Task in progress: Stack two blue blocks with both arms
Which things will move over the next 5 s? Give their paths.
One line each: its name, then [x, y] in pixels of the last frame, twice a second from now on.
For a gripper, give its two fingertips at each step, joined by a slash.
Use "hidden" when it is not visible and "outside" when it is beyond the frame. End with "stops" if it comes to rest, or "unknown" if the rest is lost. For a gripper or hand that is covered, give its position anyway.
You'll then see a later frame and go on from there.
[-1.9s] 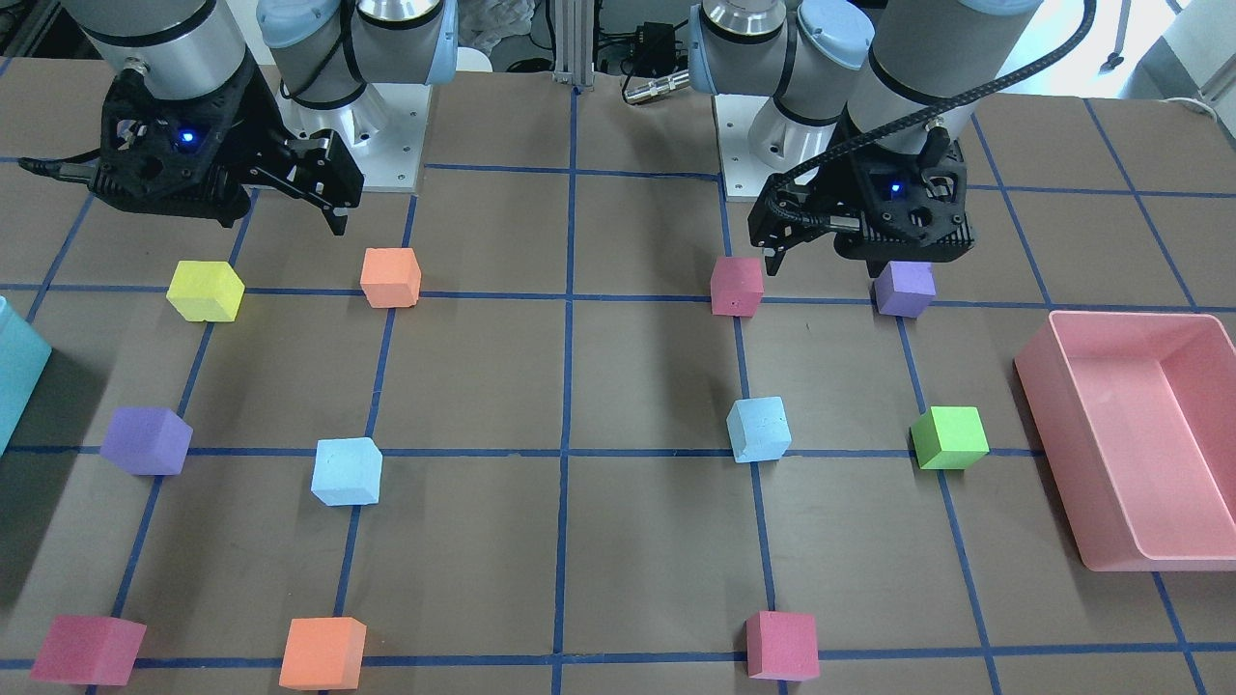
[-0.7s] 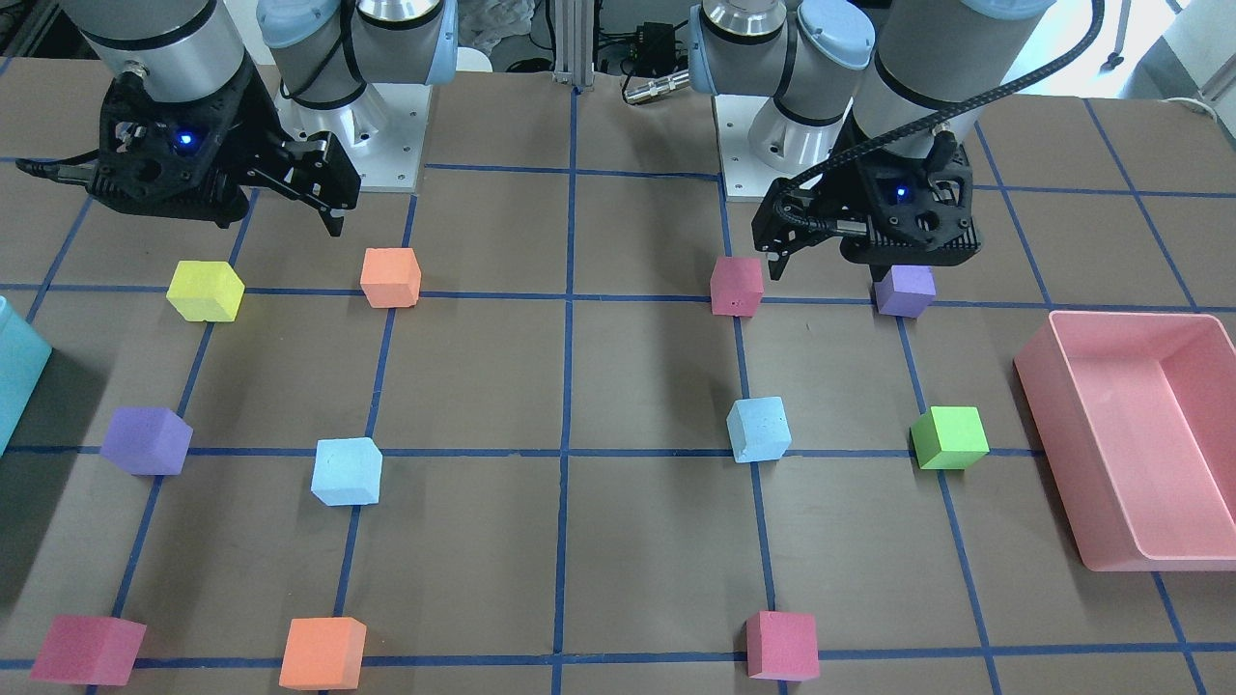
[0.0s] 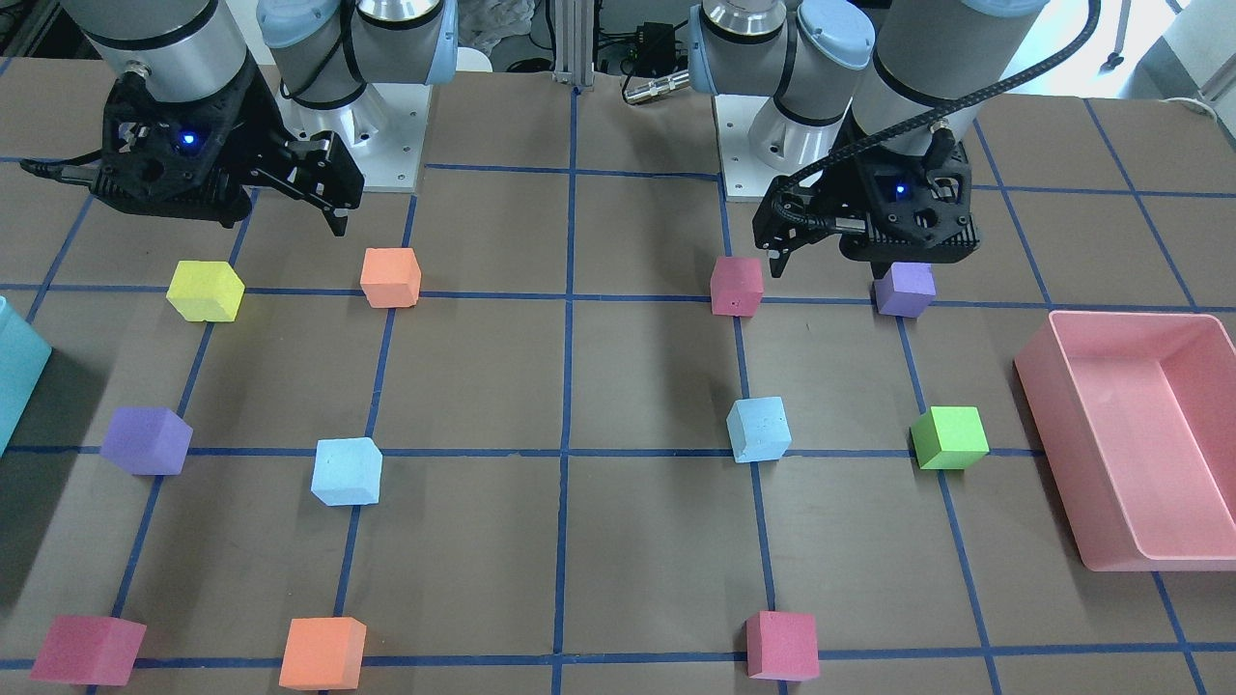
light blue block: [346, 471] [346, 471] [346, 471] [346, 471] [346, 471] [346, 471] [346, 471] [346, 471] [360, 478] [379, 488] [398, 497]
robot's right gripper: [339, 228]/[238, 220] [341, 229]/[240, 221] [341, 229]/[240, 222] [339, 232]/[239, 224] [344, 338]/[249, 331] [358, 444]/[268, 440] [377, 471]/[296, 473] [382, 463]/[307, 465] [379, 466]/[324, 469] [375, 479]/[329, 481] [412, 490]/[365, 490]

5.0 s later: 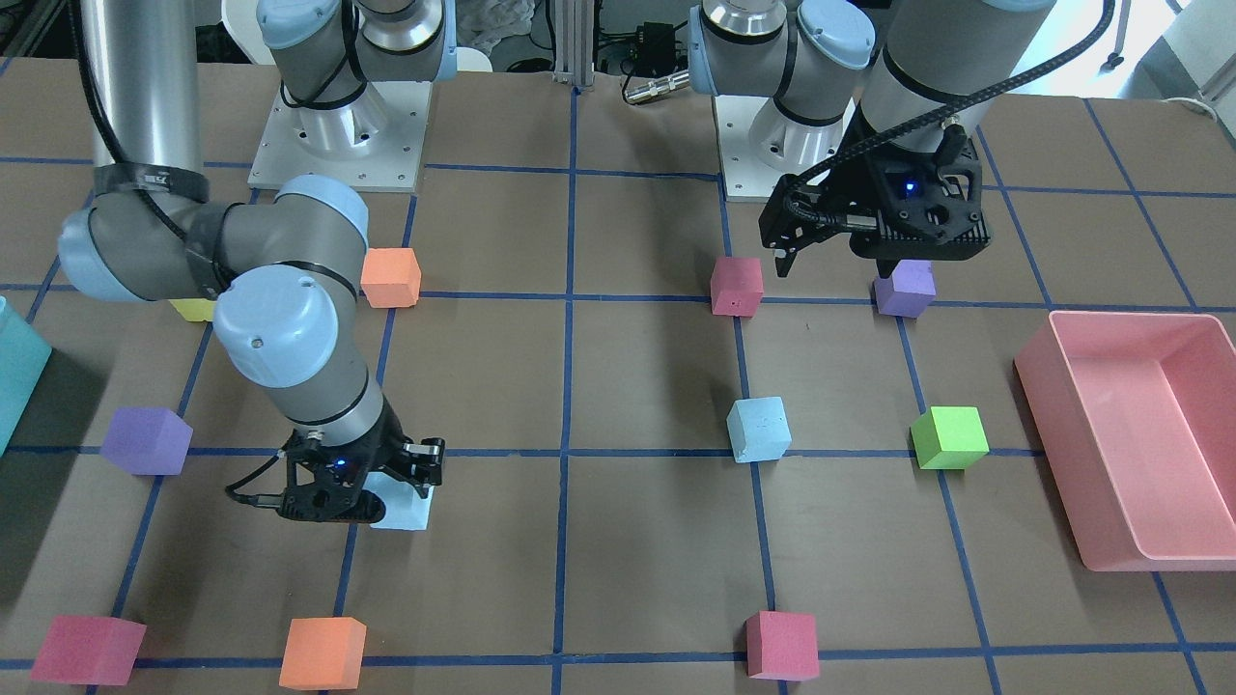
light blue block: [400, 498] [482, 468] [564, 439] stops
light blue block: [759, 429] [759, 429] [759, 429] [759, 429] [759, 429] [759, 429] [759, 429] [741, 430] [685, 427] [629, 424] [596, 423]
robot's left gripper: [876, 271]/[784, 270] [876, 270]/[784, 269] [874, 271]/[783, 270] [874, 273]/[783, 272] [852, 323]/[770, 324] [822, 395]/[754, 400] [788, 415]/[729, 420] [779, 428]/[739, 429] [739, 427]/[703, 424] [641, 411]/[603, 405] [605, 417]/[567, 412]
robot's right gripper: [421, 489]/[375, 488] [533, 461]/[491, 456] [586, 435]/[547, 430] [593, 432]/[537, 425] [576, 430]/[504, 421] [455, 391]/[372, 381] [395, 313]/[303, 309] [356, 249]/[260, 246] stops

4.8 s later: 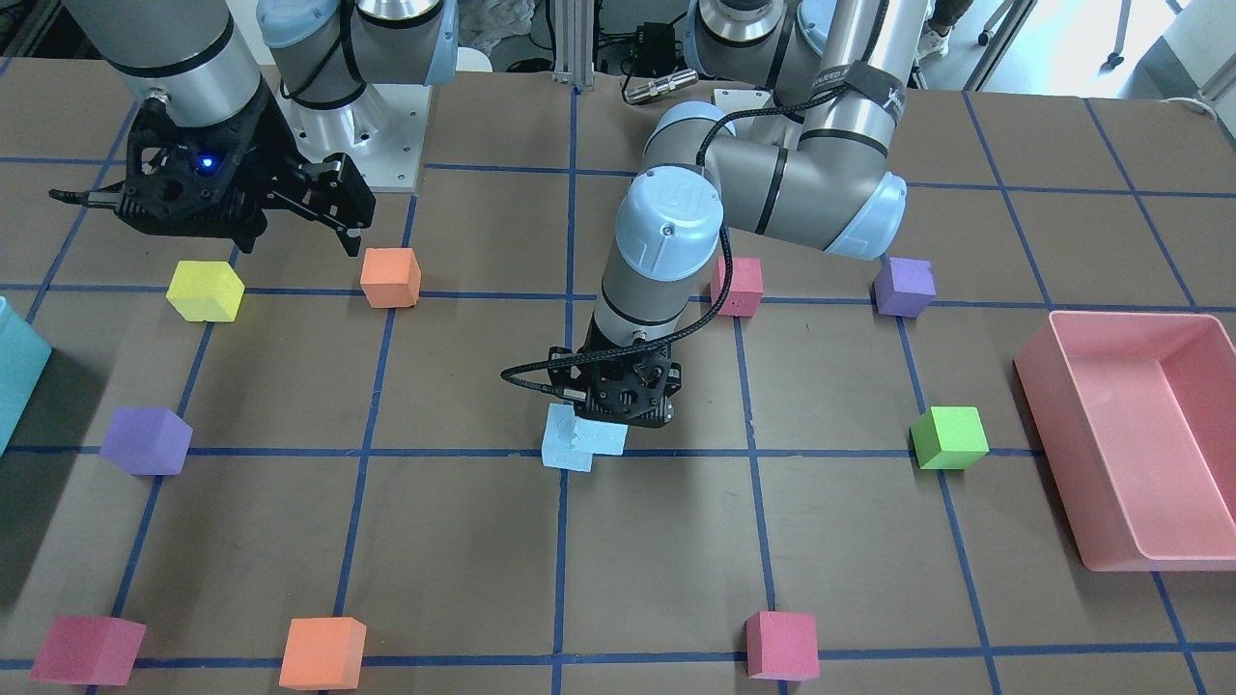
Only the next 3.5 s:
light blue block: [601, 423] [592, 423] [583, 423] stops
robot's left gripper: [619, 413]/[581, 408] [593, 416]/[555, 410] [590, 417]/[551, 410] [611, 413]/[539, 401] [639, 386]/[563, 377] [755, 284]/[671, 285] [846, 233]/[759, 240] [851, 256]/[763, 261]

